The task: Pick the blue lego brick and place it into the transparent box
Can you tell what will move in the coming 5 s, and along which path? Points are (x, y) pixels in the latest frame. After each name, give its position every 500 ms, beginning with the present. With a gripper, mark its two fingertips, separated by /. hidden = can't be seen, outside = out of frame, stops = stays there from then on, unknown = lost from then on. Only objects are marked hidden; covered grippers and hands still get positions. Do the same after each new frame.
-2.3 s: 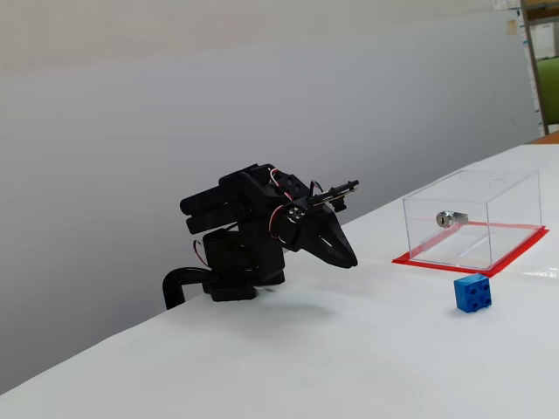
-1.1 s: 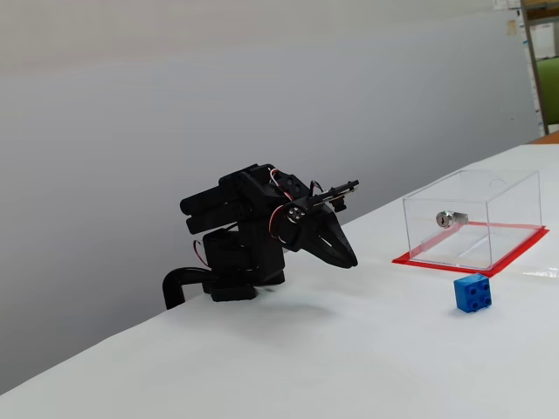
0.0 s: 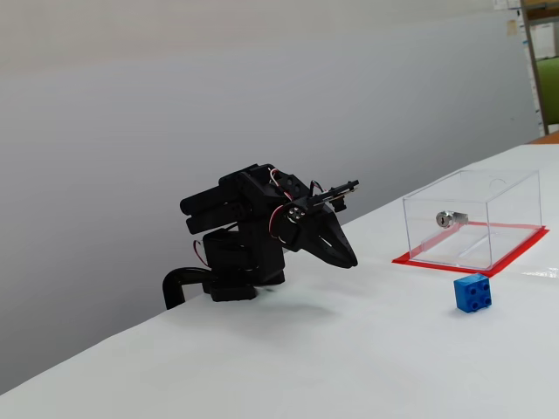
black robot gripper: (349, 267)/(355, 264) (349, 267)/(355, 264) (349, 267)/(355, 264) (349, 267)/(355, 264) (349, 267)/(355, 264) (353, 265)/(360, 262) (358, 255)/(364, 253) (368, 227)/(374, 225) (391, 205)/(396, 202) (420, 192)/(425, 190) (423, 207)/(427, 206)

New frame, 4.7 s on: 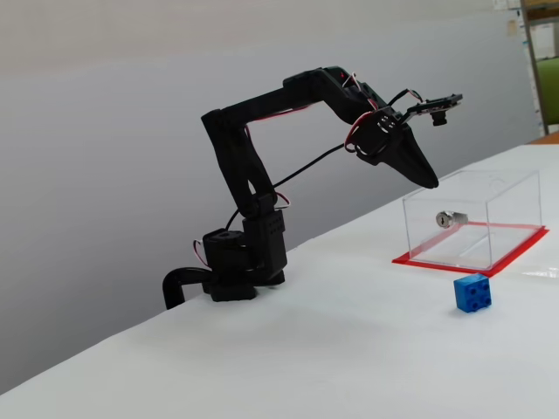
black robot gripper: (431, 187)/(437, 185) (430, 212)/(434, 211) (445, 225)/(449, 222) (454, 232)/(466, 228) (461, 241)/(485, 236) (454, 251)/(476, 249) (447, 261)/(468, 263) (449, 275)/(472, 280) (453, 285)/(478, 293) (459, 290)/(487, 300) (458, 290)/(479, 300)

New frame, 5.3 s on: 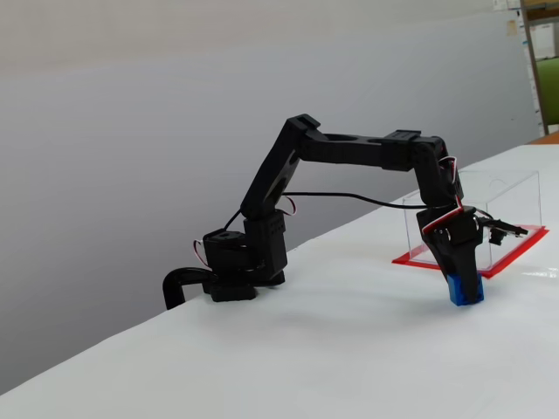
blue lego brick: (466, 287) (478, 271) (486, 198) (480, 156) (474, 121) (466, 130) (465, 163) (490, 232) (498, 236) stops
black robot gripper: (457, 291)/(473, 300) (470, 273)/(486, 280) (478, 204)/(494, 206) (471, 165)/(492, 160) (463, 130)/(487, 121) (457, 138)/(477, 132) (456, 155)/(474, 151) (459, 155)/(482, 148) (459, 155)/(477, 150) (457, 148)/(468, 144) (444, 110)/(451, 107)

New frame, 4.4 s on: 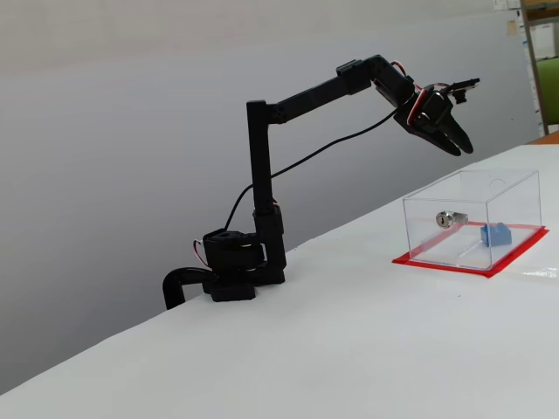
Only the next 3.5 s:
black robot gripper: (459, 155)/(472, 152) (446, 118)/(455, 115) (433, 80)/(438, 78) (388, 120)/(392, 118) (350, 203)/(358, 201) (355, 254)/(362, 251) (351, 264)/(358, 261) (348, 267)/(355, 265)

